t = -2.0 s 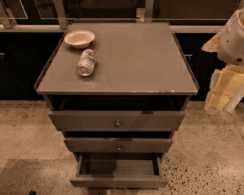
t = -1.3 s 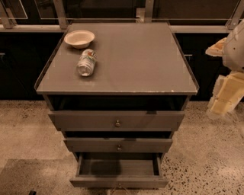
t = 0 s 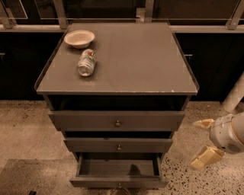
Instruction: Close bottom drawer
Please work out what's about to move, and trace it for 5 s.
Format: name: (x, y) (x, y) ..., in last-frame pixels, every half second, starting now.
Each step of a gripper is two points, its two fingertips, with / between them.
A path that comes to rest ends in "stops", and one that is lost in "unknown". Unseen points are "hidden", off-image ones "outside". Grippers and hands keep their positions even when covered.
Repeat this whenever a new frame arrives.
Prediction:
robot gripper with yellow fingers: (193, 124)/(192, 167) (190, 135)/(189, 154) (190, 140)/(189, 145) (182, 150)/(181, 154) (171, 158)/(170, 160) (167, 161)/(167, 164) (163, 165)/(163, 168) (163, 176)/(163, 178) (164, 187)/(163, 190) (160, 192)/(159, 193) (157, 193)/(157, 193)

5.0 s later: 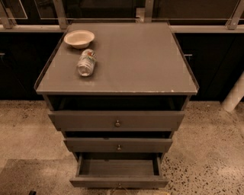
grey wooden drawer with knob: (119, 171) (119, 171) (119, 171) (119, 170) (120, 167) (120, 163) (120, 161) stops
robot gripper with yellow fingers: (157, 193)/(157, 193) (159, 189)/(158, 191) (164, 184)/(164, 186) (163, 183)/(162, 185) (157, 179)/(157, 182) (153, 175)/(153, 177) (147, 165)/(147, 168) (145, 159)/(145, 161) (146, 157)/(145, 160) (150, 167)/(150, 170) (152, 170)/(151, 172)

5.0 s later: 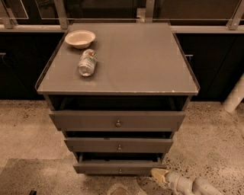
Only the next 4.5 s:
robot gripper with yellow fingers: (152, 170)/(151, 172) (150, 168)/(149, 170) (148, 166)/(148, 168) (148, 164)/(147, 167) (147, 162)/(147, 164) (147, 159)/(146, 161) (146, 156)/(146, 158) (149, 161)/(148, 163) (151, 166)/(150, 168) (152, 169)/(151, 171)

